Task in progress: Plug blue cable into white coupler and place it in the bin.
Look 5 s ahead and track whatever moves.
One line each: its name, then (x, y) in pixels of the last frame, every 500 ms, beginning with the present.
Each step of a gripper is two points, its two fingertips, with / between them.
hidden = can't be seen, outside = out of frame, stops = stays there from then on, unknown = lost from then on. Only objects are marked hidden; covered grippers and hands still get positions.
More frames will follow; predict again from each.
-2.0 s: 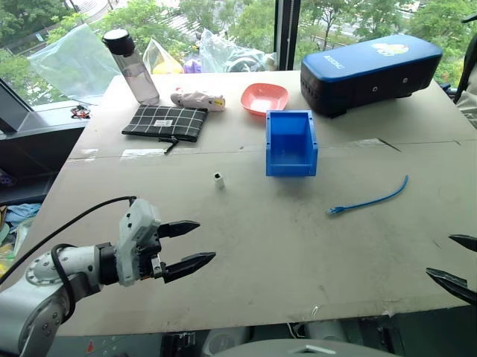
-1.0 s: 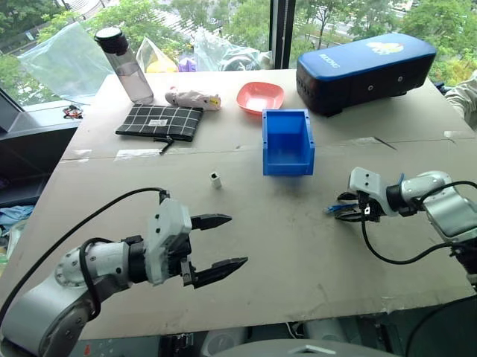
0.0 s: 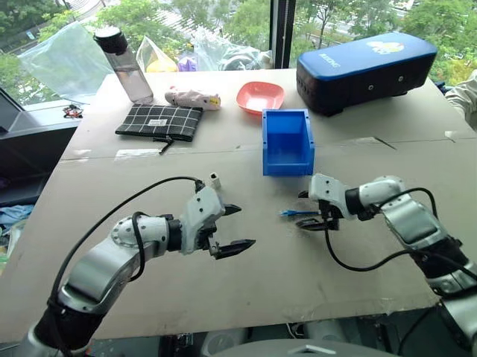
blue ethernet cable: (328, 210) (328, 210) (327, 206) (332, 176) (339, 168) (343, 165) (361, 159) (369, 157) (368, 152) (339, 140) (310, 147)
white coupler: (215, 180) (218, 180) (218, 180) hidden hidden hidden hidden (214, 180) (225, 185) (256, 200) (266, 208)
left gripper: (241, 209)/(256, 241) (278, 203)/(288, 234) (288, 210)/(291, 215) (295, 189)/(294, 193) (304, 184)/(302, 188) (304, 180)/(303, 183) (255, 172)/(263, 182) (212, 161)/(228, 181) (231, 177)/(239, 189) (267, 199)/(269, 208) (276, 207)/(277, 217)
right gripper: (298, 196)/(295, 224) (356, 228)/(337, 262) (360, 228)/(334, 257) (330, 189)/(312, 197) (311, 171)/(305, 174) (307, 171)/(304, 173) (322, 164)/(319, 166) (329, 162)/(326, 164) (321, 164)/(318, 167) (293, 171)/(290, 176) (280, 184)/(278, 189)

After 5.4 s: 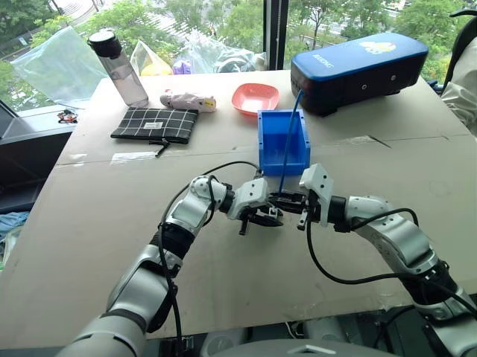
blue ethernet cable: (286, 152) (280, 155) (274, 158) (267, 160) (268, 158) (268, 157) (273, 160) (300, 170) (297, 166) (294, 157) (292, 152)
right gripper: (270, 193)/(268, 199) (269, 198)/(268, 206) (268, 201)/(269, 211) (267, 202)/(267, 212) (267, 201)/(267, 210) (267, 200)/(267, 209) (271, 201)/(271, 211) (281, 206)/(279, 214) (278, 204)/(278, 212) (277, 200)/(276, 207) (277, 197)/(276, 204)

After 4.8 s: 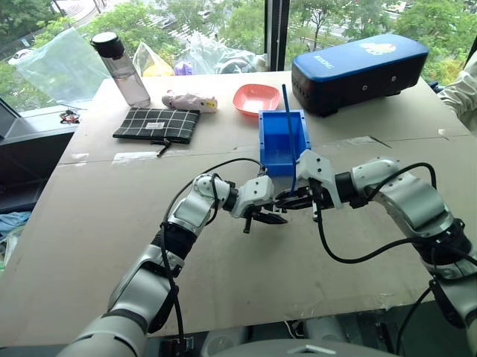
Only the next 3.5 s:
blue ethernet cable: (292, 152) (290, 154) (288, 156) (281, 158) (268, 160) (281, 141) (327, 89) (338, 111)
white coupler: (278, 210) (278, 210) (277, 211) (277, 212) (277, 214) (278, 198) (288, 153) (293, 144)
left gripper: (287, 210)/(288, 222) (287, 211)/(287, 222) (286, 212)/(287, 223) (285, 213)/(286, 224) (285, 215)/(286, 225) (267, 209)/(273, 225) (233, 194)/(248, 220) (227, 188)/(247, 213)
right gripper: (276, 197)/(275, 205) (277, 198)/(277, 205) (277, 200)/(276, 208) (273, 201)/(272, 208) (265, 203)/(264, 210) (271, 184)/(269, 191) (292, 134)/(289, 139) (315, 115)/(299, 134)

